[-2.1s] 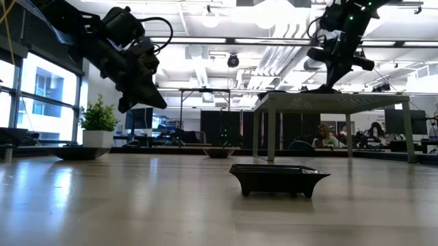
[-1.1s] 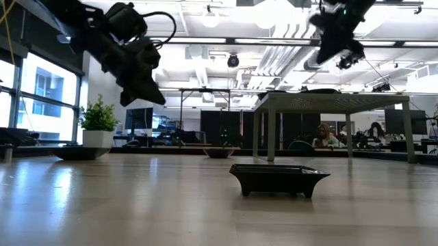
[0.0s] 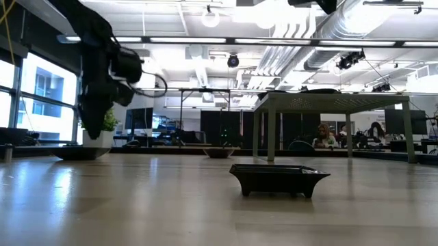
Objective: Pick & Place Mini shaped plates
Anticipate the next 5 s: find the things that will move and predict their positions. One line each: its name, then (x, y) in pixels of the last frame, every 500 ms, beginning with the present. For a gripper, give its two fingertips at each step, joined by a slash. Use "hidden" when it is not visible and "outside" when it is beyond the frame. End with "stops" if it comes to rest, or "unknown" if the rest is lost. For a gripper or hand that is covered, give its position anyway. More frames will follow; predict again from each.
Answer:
black oval dish: (81, 153) (81, 153) (112, 133) (155, 95) (203, 51) (203, 51) (204, 50) (213, 49) (254, 48) (286, 63) (315, 82)
robot's left gripper: (94, 137)/(97, 135) (91, 149)/(92, 148) (101, 137)/(101, 137) (171, 77)/(171, 77) (187, 59)/(187, 59) (187, 59)/(187, 59) (189, 55)/(189, 55) (188, 56)/(191, 51) (180, 50)/(185, 39) (180, 43)/(184, 34) (180, 42)/(184, 32)
robot's right gripper: (289, 4)/(289, 5) (287, 1)/(287, 1) outside/(287, 0) (257, 17)/(261, 23) (225, 26)/(231, 35) (218, 36)/(222, 42) (221, 40)/(221, 40) (224, 42)/(224, 42) (256, 39)/(256, 39) (316, 58)/(316, 58) (321, 79)/(321, 79)

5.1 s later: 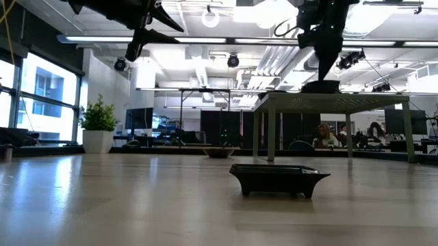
black footed rectangular dish: (279, 180) (279, 180) (279, 180) (279, 180) (275, 179) (266, 175) (256, 171) (299, 166) (354, 162) (365, 163) (364, 163)
robot's left gripper: (180, 42)/(184, 32) (179, 42)/(181, 37) (181, 46)/(181, 45) (173, 68)/(173, 68) (171, 74)/(171, 74) (169, 76)/(169, 76) (169, 76)/(169, 76) (169, 76)/(169, 76) (169, 76)/(169, 76) (168, 79)/(168, 79) (168, 80)/(168, 80)
robot's right gripper: (321, 80)/(321, 80) (316, 68)/(316, 70) (293, 42)/(293, 43) (297, 71)/(297, 76) (264, 134)/(266, 145) (274, 167)/(274, 172) (285, 165)/(286, 166) (308, 115)/(308, 115) (380, 152)/(382, 153) (378, 118)/(378, 123) (380, 152)/(374, 151)

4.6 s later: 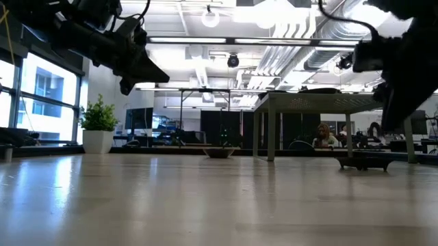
black footed rectangular dish: (365, 163) (364, 163) (358, 159) (327, 98) (309, 61) (312, 71) (316, 86) (318, 92) stops
robot's left gripper: (168, 80)/(168, 80) (168, 80)/(168, 80) (168, 80)/(168, 80) (168, 80)/(168, 80) (168, 80)/(168, 80) (168, 81)/(168, 81) (168, 81)/(168, 81) (168, 81)/(168, 81) (175, 101)/(175, 101) (191, 132)/(197, 127) (196, 152)/(202, 147)
robot's right gripper: (386, 128)/(384, 131) (380, 158)/(374, 156) (375, 165)/(375, 165) (347, 103)/(347, 103) (308, 37)/(308, 37) (317, 82)/(317, 82) (322, 92)/(321, 91) (325, 86)/(323, 83) (320, 53)/(320, 53) (312, 37)/(312, 37) (308, 32)/(308, 32)

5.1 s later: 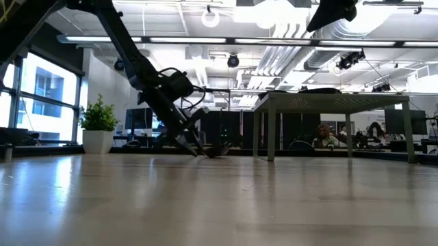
small dark rounded dish: (218, 151) (216, 143) (228, 96) (235, 67) (235, 66) (259, 70) (290, 77) (320, 83) (320, 89) stops
robot's left gripper: (196, 154)/(201, 150) (201, 144)/(201, 144) (215, 86)/(215, 86) (220, 74)/(220, 74) (220, 73)/(220, 73) (220, 70)/(223, 64) (215, 51)/(217, 46) (216, 49)/(216, 48) (209, 57)/(209, 56) (136, 54)/(136, 53) (16, 66)/(16, 66)
robot's right gripper: (308, 32)/(308, 32) (307, 31)/(307, 31) (275, 13)/(277, 15) (252, 50)/(258, 55) (247, 58)/(248, 59) (257, 52)/(258, 52) (305, 56)/(305, 56) (313, 81)/(313, 81) (313, 71)/(313, 72) (299, 43)/(299, 44) (291, 42)/(291, 42)

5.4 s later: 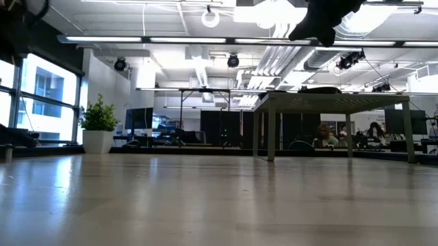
black square bowl: hidden hidden hidden (59, 53) (174, 102) (212, 134) (221, 146) (224, 150) (227, 154) stops
robot's left gripper: outside outside outside (57, 62)/(57, 62) (173, 98)/(173, 98) (202, 131)/(202, 131) (212, 140)/(212, 140) (208, 142)/(212, 139) (198, 94)/(198, 94) (170, 79)/(170, 79) (167, 83)/(167, 83)
robot's right gripper: (289, 39)/(289, 39) (286, 36)/(286, 36) (286, 35)/(286, 36) (286, 35)/(286, 35) (286, 34)/(286, 35) (286, 34)/(286, 34) (286, 34)/(286, 35) (286, 35)/(286, 35) (271, 28)/(271, 28) (246, 78)/(248, 81) (236, 116)/(238, 118)

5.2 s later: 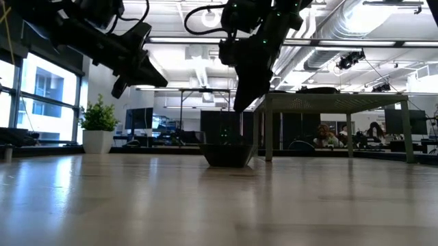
black square bowl: (227, 155) (227, 155) (228, 155) (228, 155) (226, 155) (225, 155) (206, 133) (232, 92) (258, 69) (266, 80) (275, 91)
robot's right gripper: (236, 113)/(237, 115) (237, 75)/(239, 79) (215, 59)/(215, 60) (231, 111)/(231, 115) (239, 142)/(239, 143) (236, 145)/(236, 145) (226, 127)/(226, 127) (233, 70)/(233, 70) (281, 70)/(281, 70) (287, 82)/(287, 82) (284, 82)/(287, 85)

